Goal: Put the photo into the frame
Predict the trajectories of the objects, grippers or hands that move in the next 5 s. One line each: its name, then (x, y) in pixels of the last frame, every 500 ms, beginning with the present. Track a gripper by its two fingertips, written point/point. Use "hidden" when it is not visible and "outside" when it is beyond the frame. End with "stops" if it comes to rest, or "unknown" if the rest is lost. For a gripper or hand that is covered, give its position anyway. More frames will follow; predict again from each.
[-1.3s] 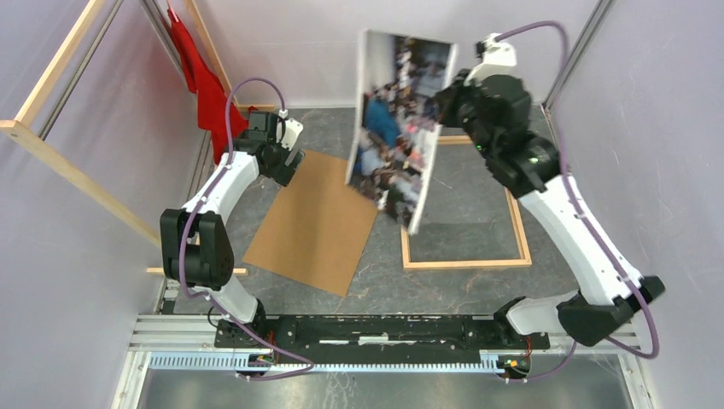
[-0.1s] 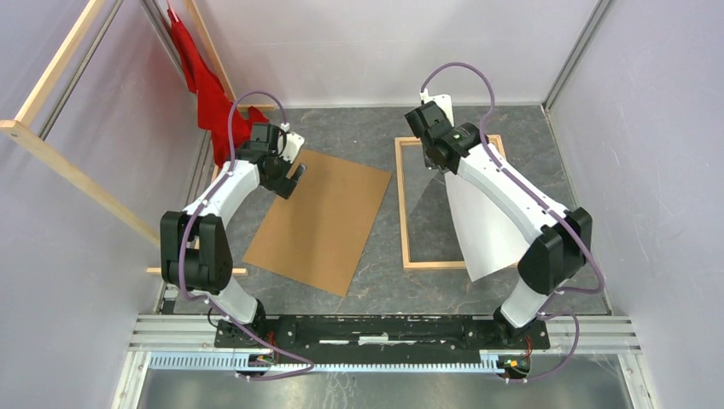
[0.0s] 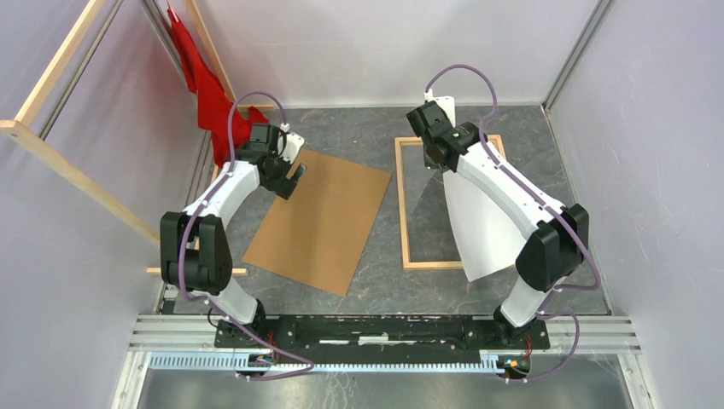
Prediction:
photo print with white back: (481, 210) (476, 208) (472, 206) (467, 203) (466, 203) (465, 203) (465, 203) (465, 201) (465, 202) (460, 202) (458, 200)
robot's right gripper: (444, 159)/(444, 159) (450, 160)/(450, 160) (445, 151)/(445, 151) (448, 149)/(448, 149) (443, 149)/(443, 149) (440, 154)/(440, 154) (439, 146)/(439, 146) (440, 148)/(440, 148) (447, 155)/(447, 155) (426, 154)/(456, 160) (416, 157)/(445, 162)

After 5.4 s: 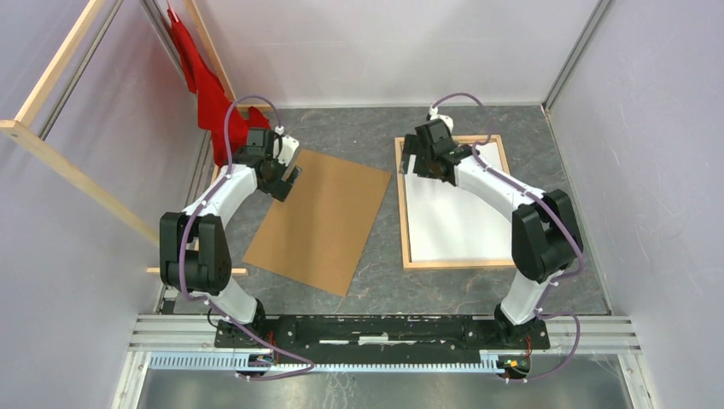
brown backing board: (320, 219) (320, 219) (320, 219) (320, 219) (320, 219) (321, 219) (323, 220) (321, 221) (309, 212) (307, 199) (323, 198)
robot's left gripper: (254, 180)/(280, 194) (230, 181)/(257, 192) (234, 193)/(260, 204) (238, 193)/(261, 203) (244, 193)/(262, 202) (253, 188)/(270, 196) (266, 188)/(282, 197) (265, 188)/(280, 197) (255, 189)/(269, 197) (272, 192)/(286, 201) (271, 193)/(292, 207)
robot's right gripper: (405, 168)/(434, 172) (359, 219)/(389, 221) (363, 222)/(393, 223) (387, 235)/(418, 236) (352, 233)/(382, 234) (357, 220)/(385, 224) (354, 216)/(381, 223) (348, 215)/(374, 224) (333, 191)/(353, 202) (308, 184)/(317, 194) (324, 195)/(334, 203)

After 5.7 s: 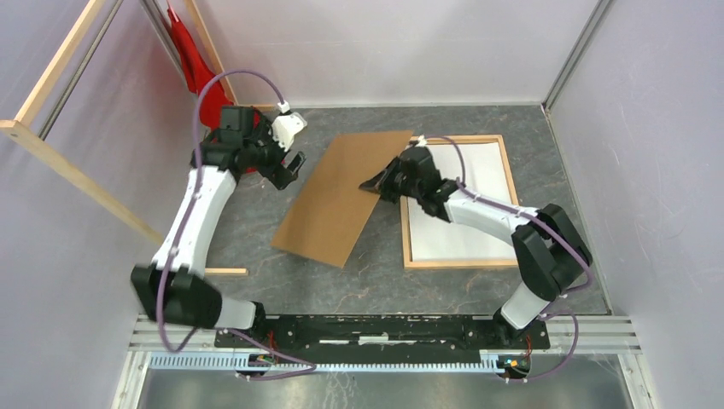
photo print with white back: (459, 200) (459, 200) (459, 200) (459, 200) (459, 200) (459, 200) (459, 200) (459, 200) (459, 200) (454, 200) (427, 197)
wooden picture frame: (458, 200) (458, 200) (458, 200) (458, 200) (458, 200) (458, 200) (458, 200) (458, 200) (458, 200) (454, 200) (426, 197)
brown backing board: (343, 195) (347, 159) (335, 158) (333, 166) (330, 154) (326, 134) (323, 130) (321, 133) stops
robot's left gripper: (276, 153)/(297, 176) (283, 187)/(293, 225) (288, 189)/(293, 218) (287, 181)/(289, 187) (285, 174)/(285, 174) (273, 152)/(273, 152) (270, 158)/(270, 158) stops
robot's right gripper: (362, 186)/(362, 186) (369, 155)/(369, 155) (366, 148)/(366, 148) (366, 158)/(366, 158) (372, 163)/(385, 175) (402, 194)/(422, 196) (400, 221)/(416, 221) (402, 228)/(412, 226) (401, 231)/(409, 230) (399, 231)/(404, 230) (376, 233)/(380, 233)

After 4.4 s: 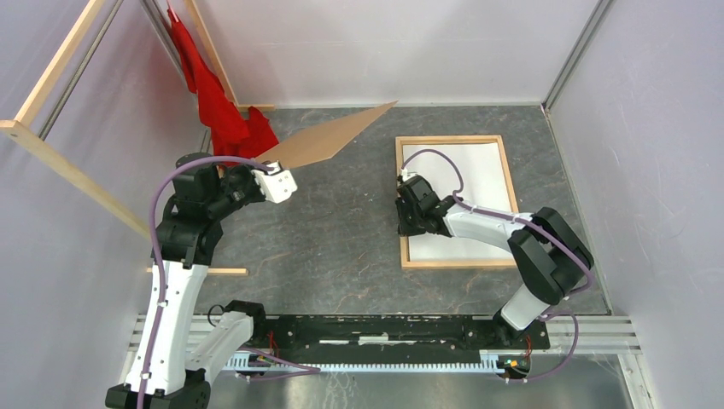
photo print with white back: (457, 200) (431, 197) (398, 204) (384, 207) stops
wooden picture frame: (457, 200) (430, 197) (397, 204) (383, 207) stops
brown backing board: (322, 138) (322, 139) (322, 139) (328, 146) (332, 160) (331, 183) (332, 193) (334, 182) (340, 154) (377, 113) (392, 158)
robot's left gripper: (270, 162)/(270, 162) (270, 163)/(270, 163) (270, 163)/(270, 163) (274, 169)/(274, 169) (278, 174)/(278, 174) (279, 189)/(279, 189) (278, 197)/(278, 197) (276, 192)/(276, 194) (256, 125)/(281, 164) (246, 93)/(282, 125) (261, 140)/(290, 162)
robot's right gripper: (400, 231)/(404, 230) (378, 233)/(382, 232) (343, 238)/(347, 238) (338, 213)/(358, 206) (385, 210)/(406, 180) (387, 212)/(394, 179) (374, 213)/(374, 187) (365, 193)/(365, 193) (368, 164)/(368, 164) (397, 75)/(397, 75) (419, 133)/(419, 133)

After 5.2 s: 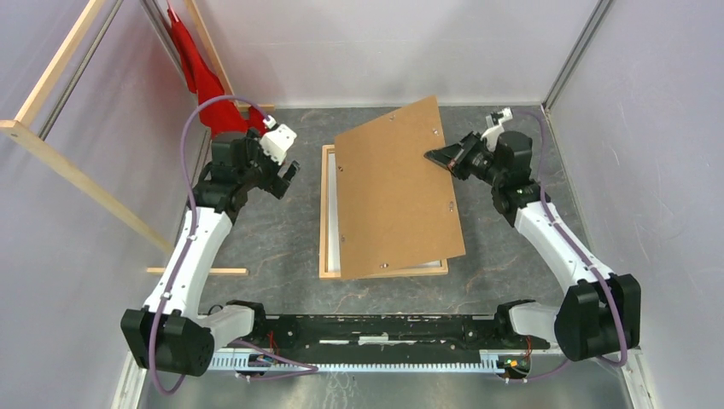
brown backing board: (396, 192) (391, 196) (387, 201) (386, 204) (384, 204) (383, 204) (382, 203) stops
robot's left gripper: (265, 155)/(291, 176) (273, 179)/(295, 199) (277, 182)/(298, 202) (277, 180)/(298, 201) (279, 185)/(299, 206) (285, 192)/(303, 212) (293, 193)/(310, 214) (297, 193)/(313, 214) stops
robot's right gripper: (427, 154)/(427, 154) (425, 163)/(425, 163) (420, 170)/(420, 170) (418, 174)/(418, 174) (418, 176)/(418, 176) (416, 175)/(416, 175) stops

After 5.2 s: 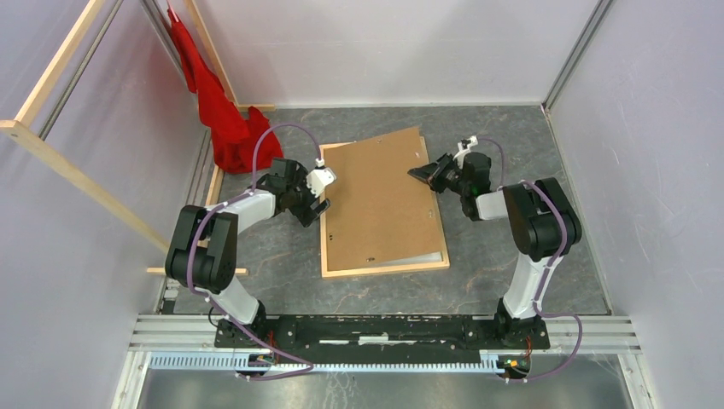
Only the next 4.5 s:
robot's left gripper: (303, 195)/(318, 217) (304, 195)/(319, 217) (301, 197)/(316, 218) (303, 190)/(318, 210) (313, 207)/(321, 218) (316, 212)/(320, 217) stops
robot's right gripper: (410, 172)/(411, 173) (403, 177)/(419, 182) (407, 180)/(435, 183) (400, 177)/(424, 178) (356, 230)/(370, 227) (335, 236)/(347, 233) (326, 236)/(338, 233) (324, 238)/(335, 235) stops

